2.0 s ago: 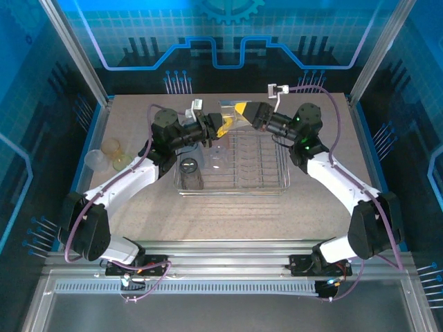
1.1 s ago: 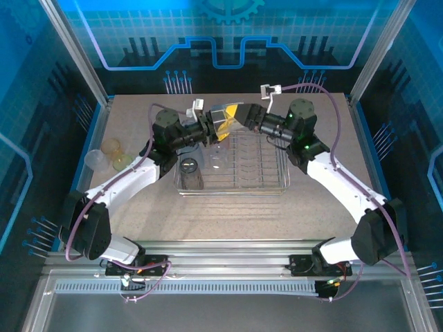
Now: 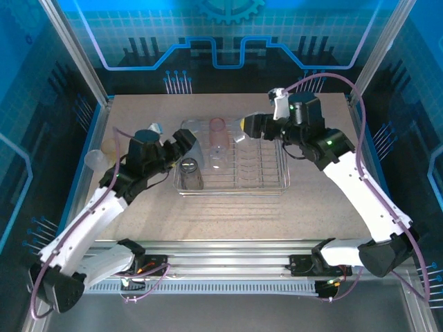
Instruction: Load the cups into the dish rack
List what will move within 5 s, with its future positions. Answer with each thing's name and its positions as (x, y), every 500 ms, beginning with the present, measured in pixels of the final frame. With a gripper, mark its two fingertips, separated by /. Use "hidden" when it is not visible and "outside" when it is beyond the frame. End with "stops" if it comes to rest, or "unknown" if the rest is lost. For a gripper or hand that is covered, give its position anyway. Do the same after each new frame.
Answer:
clear plastic cup: (248, 128) (238, 145) (229, 161) (222, 171) (220, 175) stops
robot's left gripper: (178, 152)/(193, 137) (136, 160)/(162, 151) (121, 167)/(149, 158) (121, 166)/(150, 157) (122, 166)/(151, 157) (123, 166)/(151, 158) (124, 168)/(152, 160) (123, 168)/(151, 160) (114, 160)/(144, 154) (99, 153)/(127, 146) (102, 139)/(123, 135)
robot's right gripper: (245, 122)/(261, 120) (223, 151)/(239, 144) (216, 170)/(232, 161) (215, 172)/(231, 163) (215, 177)/(230, 169) (213, 178)/(228, 170) (210, 178)/(229, 169) (209, 177)/(230, 167) (213, 166)/(236, 155) (253, 154)/(277, 146) (280, 159)/(305, 155)

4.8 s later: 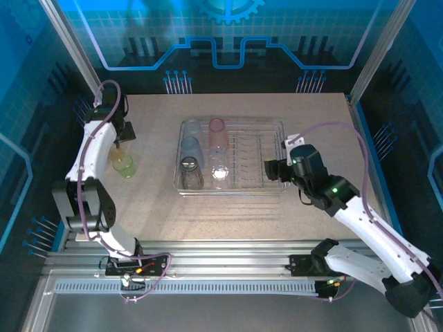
amber plastic cup: (113, 150) (113, 150) (113, 150) (114, 150) (115, 150) (118, 148) (129, 139) (156, 119) (194, 111) (238, 112) (256, 112)
robot's left gripper: (99, 142)/(123, 136) (104, 137)/(121, 133) (103, 144)/(116, 140) (111, 145)/(121, 141) (113, 145)/(122, 141) (119, 146)/(123, 144) (134, 135)/(135, 134) (145, 112)/(146, 112) (209, 104)/(209, 104) (248, 104)/(249, 103) (255, 104)/(255, 103)
robot's right gripper: (270, 161)/(295, 155) (276, 163)/(300, 158) (275, 157)/(299, 151) (274, 159)/(298, 154) (267, 163)/(290, 156) (268, 162)/(291, 155) (274, 159)/(298, 153) (298, 150)/(328, 144) (286, 133)/(304, 133) (271, 114)/(280, 116) (262, 106)/(267, 109)

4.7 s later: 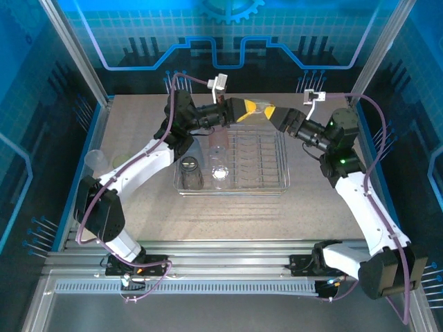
amber plastic cup: (255, 112) (256, 111) (256, 111) (269, 117) (280, 124) (275, 133) hidden hidden hidden hidden hidden
robot's left gripper: (255, 106)/(255, 105) (255, 103)/(255, 103) (255, 105)/(255, 104) (241, 120)/(249, 114) (181, 132)/(205, 135) (155, 148)/(183, 152) (156, 148)/(183, 153) stops
robot's right gripper: (267, 110)/(274, 113) (258, 107)/(263, 109) (260, 109)/(265, 110) (269, 117)/(280, 116) (274, 127)/(288, 124) (266, 135)/(280, 131) (263, 139)/(276, 135) (262, 135)/(275, 131) (262, 138)/(274, 134) (262, 136)/(274, 131) (261, 136)/(274, 130)

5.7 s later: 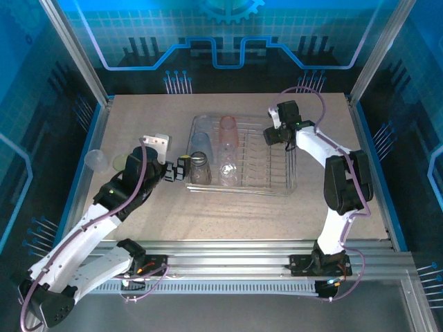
amber plastic cup: (279, 140) (280, 146) (280, 155) (281, 155) (281, 154) (280, 155) (281, 155) (281, 147) (271, 134) (245, 124) (233, 126)
robot's left gripper: (158, 151)/(185, 157) (159, 152)/(186, 158) (158, 152)/(185, 158) (159, 152)/(186, 158) (158, 152)/(185, 158) (157, 153)/(184, 159) (157, 153)/(184, 159) (159, 150)/(186, 156) (198, 141)/(216, 150) (214, 131)/(227, 138) (220, 130)/(229, 137)
robot's right gripper: (270, 137)/(285, 131) (270, 138)/(287, 132) (272, 140)/(290, 134) (274, 142)/(289, 135) (276, 140)/(286, 132) (274, 152)/(282, 144) (277, 156)/(280, 154) (279, 153)/(279, 153) (273, 133)/(274, 133) (253, 123)/(253, 123) (244, 125)/(244, 125)

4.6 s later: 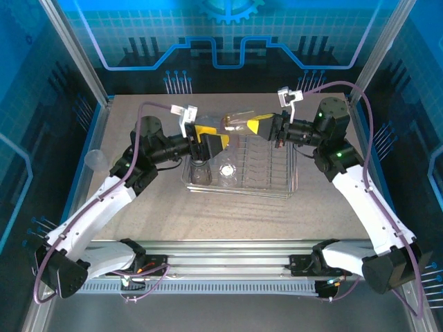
clear plastic cup: (228, 174) (228, 174) (228, 174) (228, 174) (228, 174) (228, 174) (223, 175) (212, 179) (200, 187) (188, 195) (188, 195)
amber plastic cup: (240, 124) (231, 127) (229, 129) (226, 130) (219, 136) (217, 141) (216, 142) (214, 143) (211, 142) (208, 142) (220, 146)
wire dish rack: (242, 156) (242, 156) (242, 156) (242, 156) (242, 156) (242, 156) (238, 156) (226, 160) (214, 166) (201, 172) (201, 172)
dark grey plastic cup: (200, 168) (200, 168) (200, 168) (200, 168) (200, 168) (200, 168) (196, 169) (185, 174) (172, 182) (159, 191) (159, 191)
blue plastic cup: (202, 148) (202, 148) (202, 148) (202, 148) (202, 148) (202, 148) (198, 149) (187, 153) (174, 160) (161, 168) (161, 168)
pale blue plastic cup: (205, 127) (205, 127) (205, 127) (205, 127) (205, 127) (205, 127) (201, 128) (195, 128) hidden hidden hidden
pink plastic cup: (229, 133) (229, 133) (229, 133) (229, 133) (229, 133) (229, 133) (226, 133) (214, 137) (200, 143) (186, 150) (186, 150)
clear plastic cup: (227, 155) (227, 155) (227, 155) (227, 155) (227, 155) (227, 155) (223, 156) (212, 160) (199, 166) (186, 172) (186, 172)
robot's left gripper: (216, 130)/(228, 137) (221, 130)/(229, 137) (223, 130)/(227, 135) (217, 132)/(225, 135) (204, 141)/(215, 145) (200, 145)/(212, 149) (201, 145)/(213, 148) (202, 146)/(214, 149) (200, 145)/(212, 148) (193, 143)/(207, 146) (205, 136)/(219, 140)
robot's right gripper: (250, 123)/(250, 122) (242, 127)/(242, 126) (240, 129)/(240, 128) (244, 126)/(250, 124) (288, 143)/(304, 146) (289, 160)/(302, 161) (290, 163)/(294, 163) (276, 167)/(279, 166) (262, 171)/(265, 170) (252, 175)/(262, 170) (280, 152)/(294, 151)

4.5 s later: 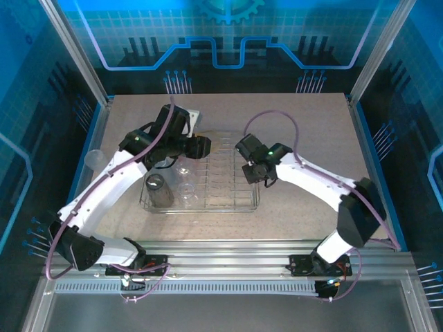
amber plastic cup: (208, 142) (220, 146) (232, 150) (242, 153) stops
robot's left gripper: (193, 143)/(207, 146) (205, 136)/(219, 140) (230, 150)/(241, 159) (234, 153)/(244, 163) (233, 150)/(243, 161) (226, 144)/(241, 161) (219, 126)/(238, 144) (128, 106)/(157, 107) (71, 153)/(94, 137) (73, 175)/(89, 157) (84, 177)/(95, 164)
robot's right gripper: (252, 175)/(262, 171) (279, 152)/(293, 151) (300, 166)/(314, 168) (301, 168)/(315, 170) (301, 173)/(314, 174) (300, 173)/(314, 174) (300, 172)/(314, 174) (302, 172)/(316, 173) (302, 172)/(317, 172) stops

